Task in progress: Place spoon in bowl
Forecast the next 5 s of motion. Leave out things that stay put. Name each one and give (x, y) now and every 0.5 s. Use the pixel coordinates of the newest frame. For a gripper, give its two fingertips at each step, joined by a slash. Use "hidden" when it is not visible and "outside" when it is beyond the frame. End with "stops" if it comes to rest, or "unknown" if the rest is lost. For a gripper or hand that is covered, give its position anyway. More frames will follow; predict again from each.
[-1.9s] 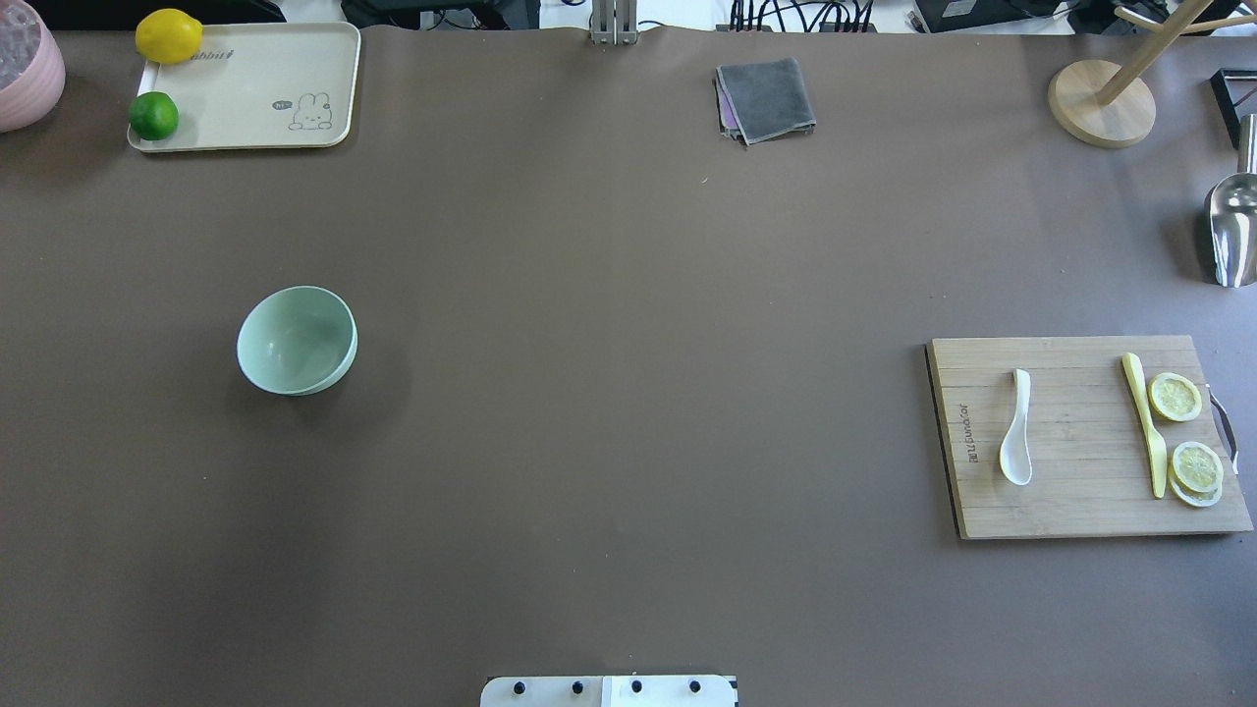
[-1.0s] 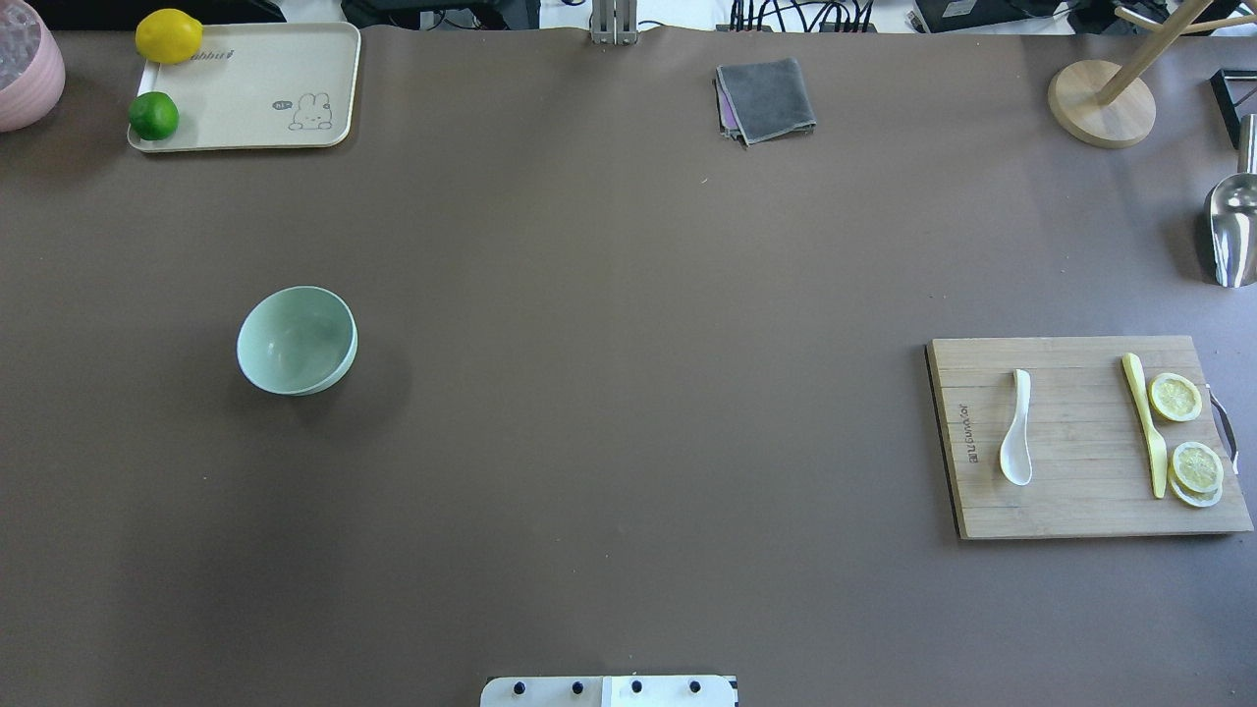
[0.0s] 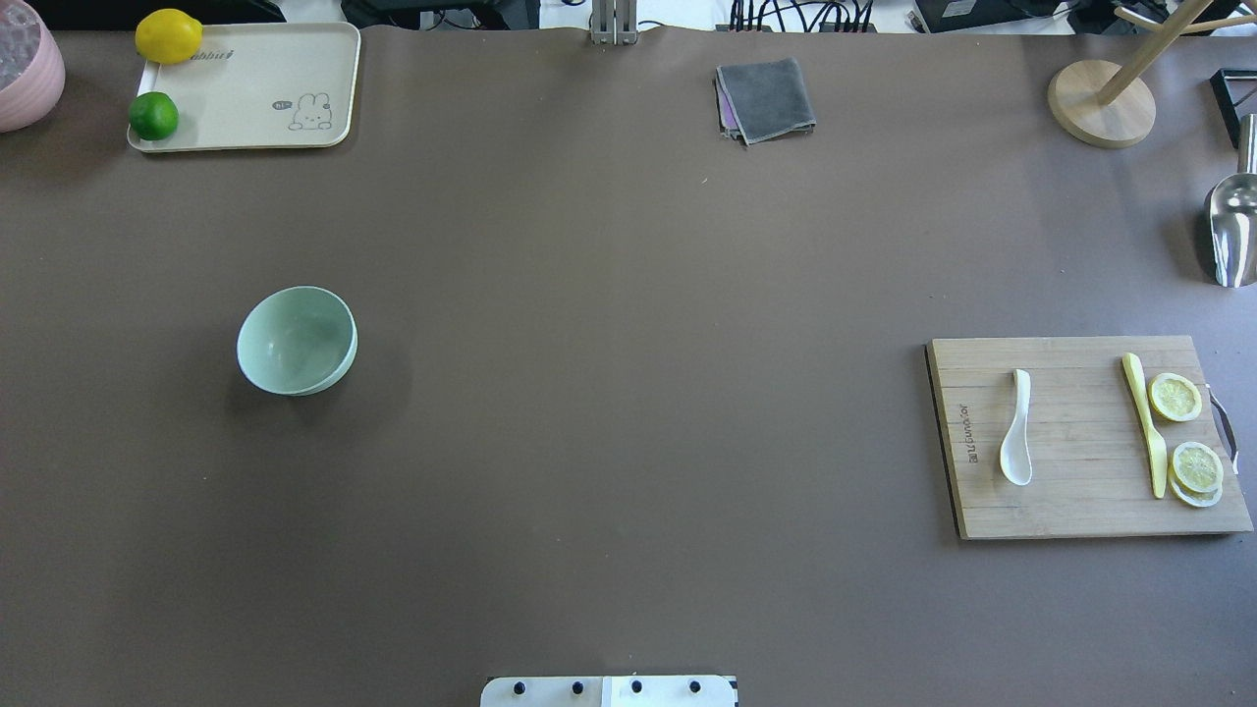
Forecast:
mint green bowl: (297, 340) (297, 340) (297, 340) (297, 340) (393, 326) (491, 313) (550, 315) (572, 335) stops
robot's left gripper: outside (46, 222)/(109, 238) (195, 289)/(255, 297) (241, 317)/(277, 323) (285, 310)/(287, 310) (425, 289)/(428, 288) (514, 321)/(517, 321) (516, 321)/(536, 322) (377, 274)/(445, 282) (144, 221)/(211, 244) (80, 212)/(147, 240)
robot's right gripper: outside outside (1164, 296)/(1249, 299) (1151, 299)/(1235, 301) (1150, 299)/(1233, 301) (1149, 298)/(1232, 301) (1146, 300)/(1229, 302) (1135, 303)/(1217, 305) (1096, 316)/(1179, 323) (1020, 359)/(1099, 373) (993, 382)/(1054, 393)

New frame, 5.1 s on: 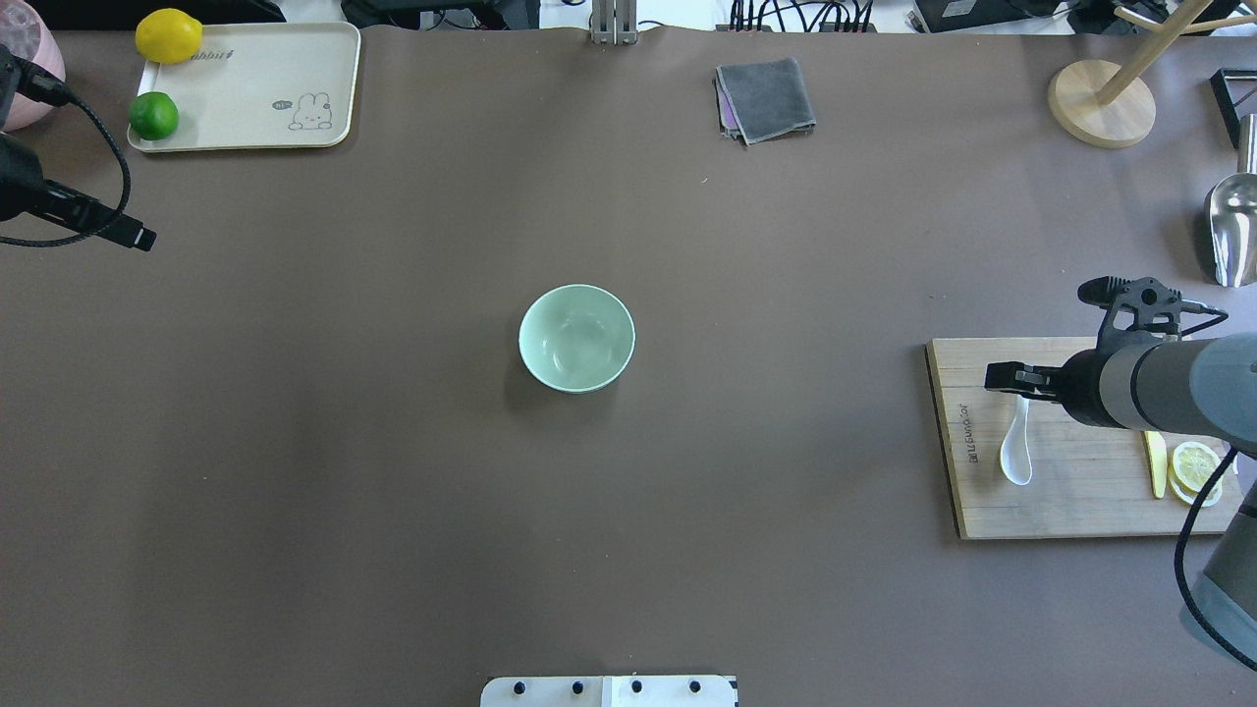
white ceramic spoon: (1015, 430) (1015, 430) (1014, 430) (1000, 426) (880, 389) (656, 342) hidden hidden (601, 330) stops
robot's left gripper: (80, 213)/(147, 240) (81, 213)/(148, 241) (82, 212)/(149, 240) (84, 212)/(151, 240) (85, 213)/(151, 241) (84, 214)/(151, 241) (84, 215)/(151, 242) (85, 215)/(152, 242) (67, 205)/(135, 232) outside outside
robot's right gripper: (995, 383)/(1052, 393) (1001, 390)/(1039, 397) (1005, 395)/(1022, 399) (966, 377)/(979, 381) (825, 344)/(837, 351) (677, 307)/(687, 316) (621, 297)/(630, 306) (608, 285)/(644, 316) (673, 263)/(746, 291) (872, 251)/(957, 254) (1160, 254)/(1245, 233)

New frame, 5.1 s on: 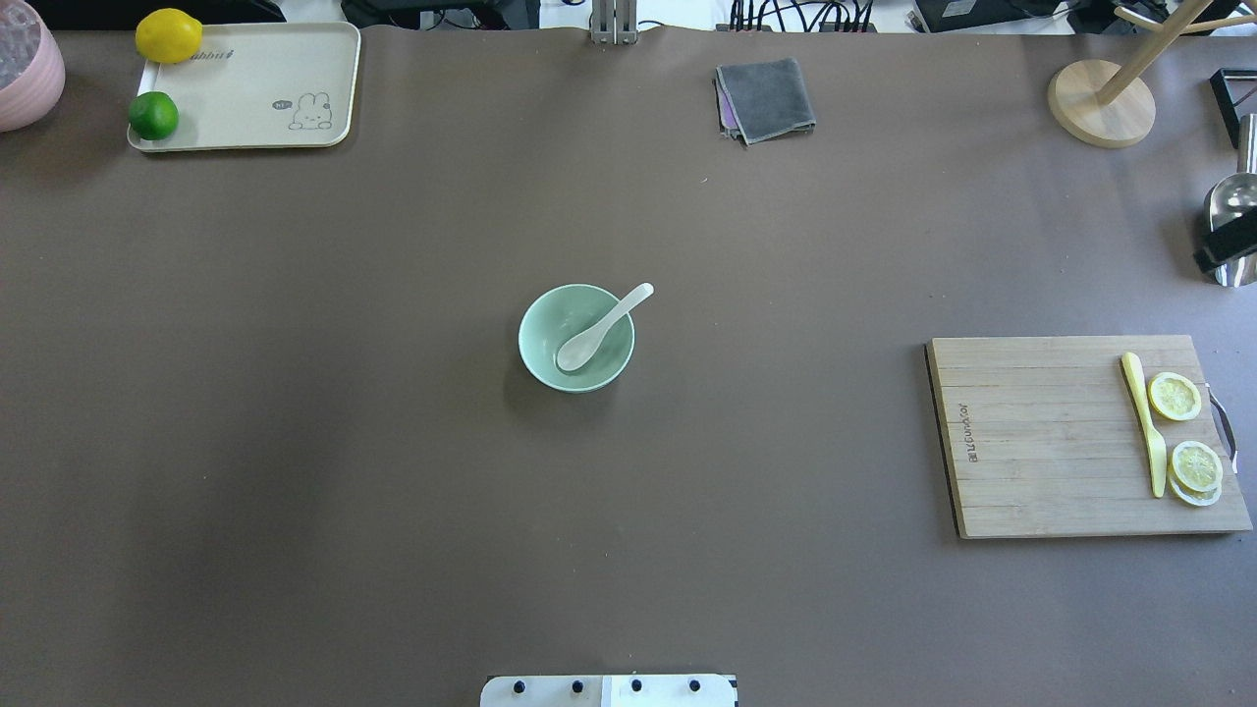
robot's right gripper: (1205, 264)/outside outside outside outside outside outside outside outside outside stops

